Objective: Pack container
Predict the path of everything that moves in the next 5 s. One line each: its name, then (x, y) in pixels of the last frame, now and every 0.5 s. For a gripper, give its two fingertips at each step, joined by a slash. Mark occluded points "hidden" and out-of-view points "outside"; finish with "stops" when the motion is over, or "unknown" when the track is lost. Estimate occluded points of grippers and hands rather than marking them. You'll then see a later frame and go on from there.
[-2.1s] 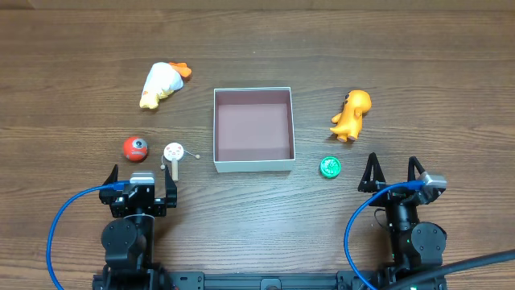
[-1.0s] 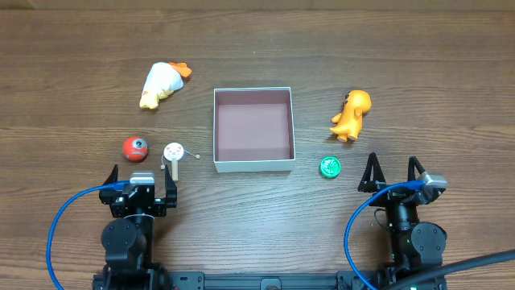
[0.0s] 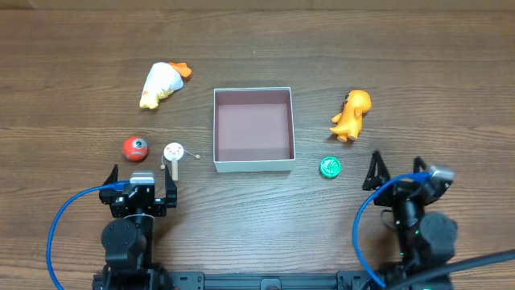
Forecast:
robot's right gripper: (376, 152)/(416, 159) (372, 117)/(415, 128) (349, 117)/(386, 130) (332, 134)/(371, 146) (323, 149)/(361, 158) (320, 152)/(355, 160) (317, 162)/(351, 169) (317, 162)/(347, 167) (319, 165)/(345, 170) stops

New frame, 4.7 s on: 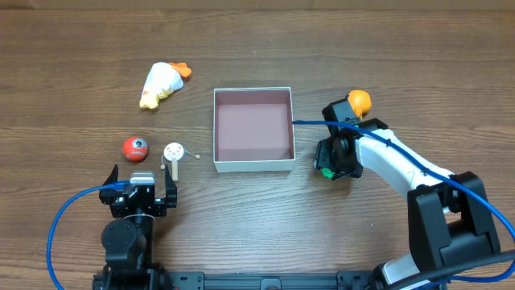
green round disc toy: (331, 168) (332, 168) (334, 170) (336, 154) hidden hidden hidden hidden (273, 150) stops
robot's right gripper: (321, 166)/(344, 170) (322, 168)/(344, 172) (325, 170)/(343, 173) (329, 160)/(348, 162) (311, 114)/(331, 113) (262, 117)/(281, 111) (257, 136)/(274, 128) (259, 143)/(275, 135) (260, 148)/(281, 138) (257, 118)/(284, 107) (369, 68)/(400, 78)

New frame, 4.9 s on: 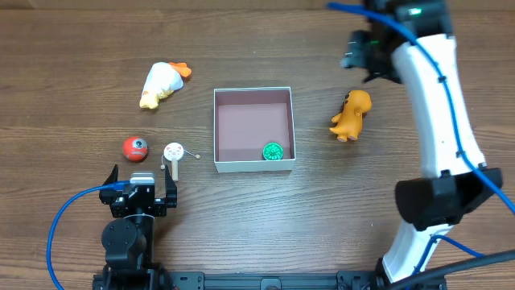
orange dinosaur toy: (352, 115) (351, 116) (351, 118) (347, 113) (321, 87) (282, 100) (270, 106) (271, 111) (275, 119) (277, 125) (279, 128)
robot's right gripper: (359, 66)/(391, 74) (353, 103)/(383, 113) (347, 123)/(361, 127) (358, 116)/(359, 116) (301, 98)/(301, 98) (275, 107)/(276, 107) (273, 110)/(273, 110) (276, 116)/(276, 116) (278, 119)/(279, 119) (283, 131)/(284, 131) (271, 127)/(292, 125)

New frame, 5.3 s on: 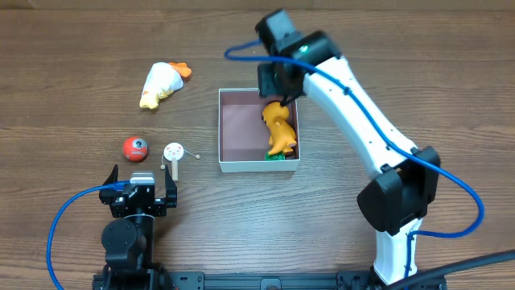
white plush duck: (163, 84) (163, 84) (163, 84) (163, 84) (163, 84) (163, 84) (163, 84) (163, 84) (163, 84) (162, 76) (160, 62)
robot's left gripper: (119, 168)/(164, 167) (119, 168)/(164, 167) (119, 168)/(164, 167) (119, 168)/(164, 167) (117, 159)/(164, 161) (93, 115)/(149, 125) (114, 68)/(160, 81) (126, 58)/(166, 78) (145, 66)/(177, 85) (163, 88)/(173, 93) (160, 65)/(161, 66)
robot's right gripper: (270, 82)/(294, 81) (369, 65)/(410, 74) (400, 71)/(443, 84) stops

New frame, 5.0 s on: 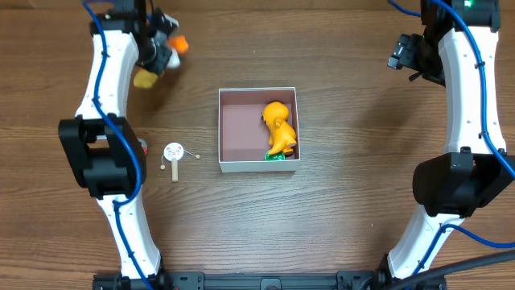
white plush duck: (160, 61) (223, 47) (249, 105) (246, 123) (243, 120) (240, 116) (240, 120) (240, 125) (239, 128) stops
robot's left gripper: (159, 61)/(160, 61) (234, 46)/(235, 47) (252, 115)/(254, 115) (234, 126)/(235, 126) (229, 110)/(230, 110) (230, 113)/(232, 113) (237, 120)/(239, 120) (228, 122)/(242, 122) (221, 121)/(249, 121) (218, 108)/(243, 111) (140, 105)/(171, 98)

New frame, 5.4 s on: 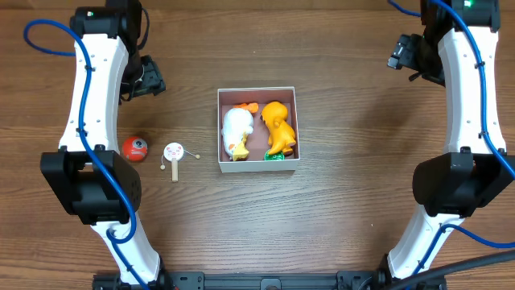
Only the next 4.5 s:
red one-eyed ball: (135, 148) (135, 148) (135, 148) (135, 148) (136, 147) (138, 142) (207, 71) (274, 106) hidden hidden
robot's left gripper: (123, 103)/(154, 94) (90, 99)/(140, 88) (117, 158)/(156, 144) (118, 151)/(155, 139) (129, 159)/(152, 151) (140, 148)/(142, 147) (215, 76)/(218, 76) (270, 113)/(273, 114) (256, 128)/(262, 131) (236, 125)/(267, 138)

